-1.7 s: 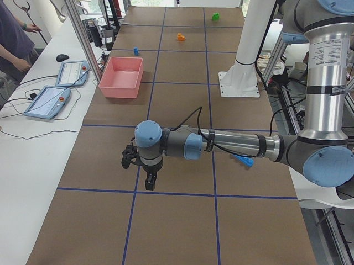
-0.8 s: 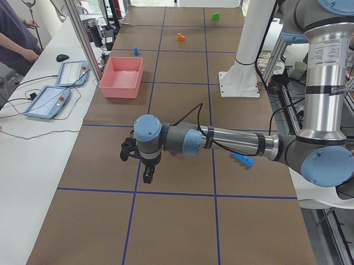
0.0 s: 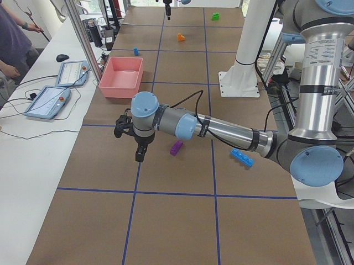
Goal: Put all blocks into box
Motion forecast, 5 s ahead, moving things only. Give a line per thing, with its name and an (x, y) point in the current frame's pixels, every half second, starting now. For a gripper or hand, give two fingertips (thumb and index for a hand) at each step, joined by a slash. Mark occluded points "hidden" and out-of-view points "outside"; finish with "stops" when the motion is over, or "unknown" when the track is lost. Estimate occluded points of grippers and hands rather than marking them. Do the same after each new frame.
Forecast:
orange block: (181, 38) (181, 38) (181, 38) (181, 38) (179, 36) (176, 31) (172, 26) (165, 22) (157, 19) (148, 17) (139, 24)
human hand on the left: (18, 71)/(19, 76) (25, 68)/(25, 72) (26, 67)/(26, 71) (24, 69)/(24, 73) (24, 69)/(24, 73) (25, 68)/(25, 73) (27, 68)/(26, 72) (27, 66)/(26, 70) (26, 60)/(26, 64) (25, 51)/(25, 55) (23, 55)/(24, 59)
human hand on the right: (39, 28)/(42, 31) (36, 33)/(37, 37) (35, 35)/(36, 39) (35, 35)/(37, 38) (35, 35)/(37, 38) (34, 36)/(37, 39) (34, 36)/(36, 40) (34, 37)/(35, 41) (35, 34)/(37, 38) (37, 28)/(39, 32) (33, 30)/(35, 34)
robot's left gripper: (141, 159)/(147, 141) (143, 153)/(144, 135) (143, 152)/(144, 134) (143, 152)/(144, 134) (143, 152)/(143, 134) (144, 149)/(143, 131) (154, 144)/(147, 128) (169, 146)/(160, 133) (177, 149)/(167, 138) (179, 154)/(169, 144) (179, 154)/(170, 146)
robot's right gripper: (170, 21)/(168, 17) (173, 32)/(171, 27) (179, 35)/(176, 30) (181, 39)/(179, 34) (182, 40)/(180, 37) (179, 36)/(178, 34) (175, 28)/(174, 26) (166, 22)/(166, 21) (157, 18)/(157, 17) (149, 15)/(149, 14) (143, 14)/(143, 13)

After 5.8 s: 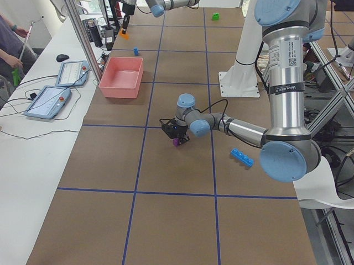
orange block: (124, 35) (122, 50) (121, 63) (124, 69) (126, 75) stops
purple block: (179, 140) (170, 127) (158, 111) (137, 87) (119, 65) (120, 67) (122, 69) (124, 74) (127, 79) (129, 84) (129, 84)
human hand on the left: (20, 62)/(21, 67) (15, 65)/(15, 69) (13, 66)/(13, 70) (17, 65)/(17, 69) (20, 64)/(21, 68) (16, 65)/(17, 69) (13, 65)/(13, 69) stops
robot's left gripper: (178, 145)/(175, 141) (174, 135)/(170, 131) (156, 113)/(153, 109) (136, 84)/(132, 79) (118, 69)/(115, 65) (114, 71)/(111, 66) (121, 74)/(118, 70) (123, 76)/(120, 73) (124, 77)/(122, 73) (125, 74)/(120, 64) (130, 67)/(126, 57)
robot's right gripper: (124, 33)/(125, 31) (120, 52)/(120, 50) (121, 61)/(122, 58) (117, 49)/(120, 44) (123, 37)/(123, 30) (131, 38)/(130, 32) (137, 47)/(135, 40) (137, 52)/(135, 45) (137, 54)/(135, 48) (135, 50)/(135, 47) (130, 39)/(130, 37)

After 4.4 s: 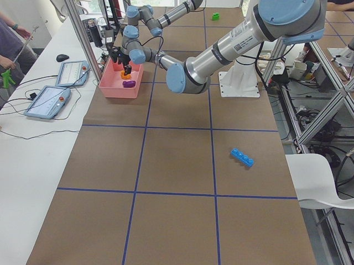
small blue block: hidden hidden hidden (124, 58) (131, 68) (135, 74) stops
human hand on the left: (13, 65)/(13, 68) (14, 65)/(14, 68) (15, 65)/(15, 69) (16, 65)/(17, 69) (16, 65)/(16, 69) (15, 65)/(15, 68) (15, 65)/(15, 68) (16, 64)/(16, 68) (18, 62)/(18, 66) (20, 60)/(20, 63) (19, 60)/(20, 63)
robot's left gripper: (125, 75)/(120, 65) (129, 67)/(125, 57) (139, 80)/(137, 71) (154, 108)/(156, 97) (168, 116)/(171, 105) (189, 121)/(193, 111) (204, 135)/(208, 123) (218, 141)/(222, 130) (224, 152)/(228, 140) (229, 156)/(233, 144) (236, 157)/(241, 145)
robot's right gripper: (136, 51)/(135, 48) (131, 40)/(130, 38) (128, 42)/(128, 40) (124, 54)/(125, 52) (125, 62)/(125, 60) (124, 61)/(127, 56) (137, 50)/(140, 45) (159, 39)/(160, 33) (173, 33)/(173, 26) (182, 31)/(181, 24) (189, 28)/(187, 21)

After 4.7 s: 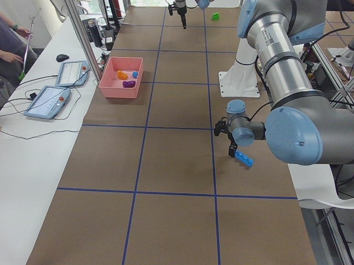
long blue block: (242, 157) (242, 156) (243, 156) (243, 155) hidden hidden hidden hidden hidden hidden (127, 64)
human hand on the left: (20, 59)/(22, 62) (18, 60)/(18, 64) (15, 62)/(15, 66) (13, 64)/(12, 68) outside outside (13, 65)/(12, 69) (11, 67)/(10, 70) (10, 67)/(10, 71) (11, 65)/(10, 69) (11, 64)/(11, 68)
robot's left gripper: (232, 156)/(237, 144) (237, 159)/(242, 147) (237, 159)/(241, 149) (238, 155)/(240, 151) (240, 139)/(241, 134) (226, 117)/(227, 112) (200, 110)/(199, 104) (174, 105)/(174, 100) (158, 95)/(157, 90) (147, 86)/(147, 81) (133, 70)/(131, 65)
robot's right gripper: (185, 29)/(184, 23) (192, 27)/(190, 20) (197, 24)/(194, 17) (200, 18)/(196, 12) (203, 12)/(198, 7) (207, 12)/(202, 7) (212, 15)/(207, 10) (216, 17)/(211, 14) (217, 18)/(214, 15) stops

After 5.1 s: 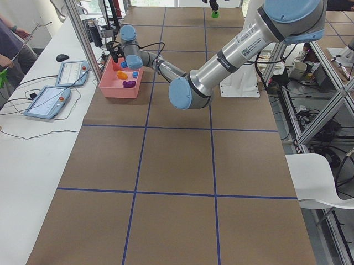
long blue block: (127, 64) (128, 70) (129, 75) stops
green block: (215, 14) hidden hidden hidden (152, 10) (147, 21) (139, 41) (132, 61) (128, 71) stops
human hand on the left: (12, 63)/(11, 68) (12, 64)/(11, 68) (12, 65)/(11, 69) (12, 65)/(12, 69) (13, 63)/(12, 68) (14, 63)/(14, 68) (16, 64)/(17, 69) (18, 65)/(19, 70) (18, 66)/(19, 70) (16, 66)/(17, 70) (15, 64)/(15, 69)
robot's left gripper: (130, 67)/(128, 63) (128, 69)/(125, 65) (133, 70)/(128, 62) (132, 74)/(125, 63) (132, 90)/(126, 78) (138, 109)/(133, 96) (138, 122)/(135, 108) (137, 128)/(135, 114) (135, 129)/(133, 115) (129, 143)/(130, 127) (123, 163)/(131, 148)
robot's right gripper: (216, 16)/(214, 14) (209, 8)/(208, 7) outside outside (158, 1)/outside (145, 24)/(144, 22) (130, 49)/(129, 47) (126, 62)/(125, 59) (125, 61)/(125, 54) (130, 37)/(131, 30) (145, 21)/(144, 14)

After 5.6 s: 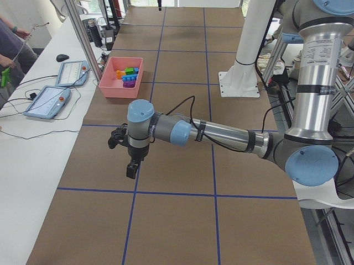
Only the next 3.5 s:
human hand on the left: (14, 63)/(13, 67) (14, 64)/(14, 68) (15, 65)/(15, 69) (15, 64)/(15, 69) (14, 63)/(13, 67) (15, 63)/(15, 67) (19, 63)/(19, 68) (23, 63)/(23, 68)
human hand on the right: (28, 35)/(28, 39) (28, 33)/(30, 37) (29, 32)/(31, 36) (29, 32)/(31, 36) (29, 33)/(30, 37) (32, 32)/(32, 36) (37, 29)/(37, 33) (42, 25)/(42, 29)
robot's left gripper: (133, 178)/(141, 161) (145, 189)/(152, 171) (154, 186)/(160, 167) (156, 184)/(161, 166) (154, 182)/(159, 164) (152, 181)/(158, 163) stops
robot's right gripper: (161, 11)/(160, 6) (170, 9)/(170, 5) (174, 8)/(175, 5) (175, 8)/(175, 5) (177, 4)/(177, 1) (179, 4)/(179, 0) (183, 4)/outside (183, 4)/outside

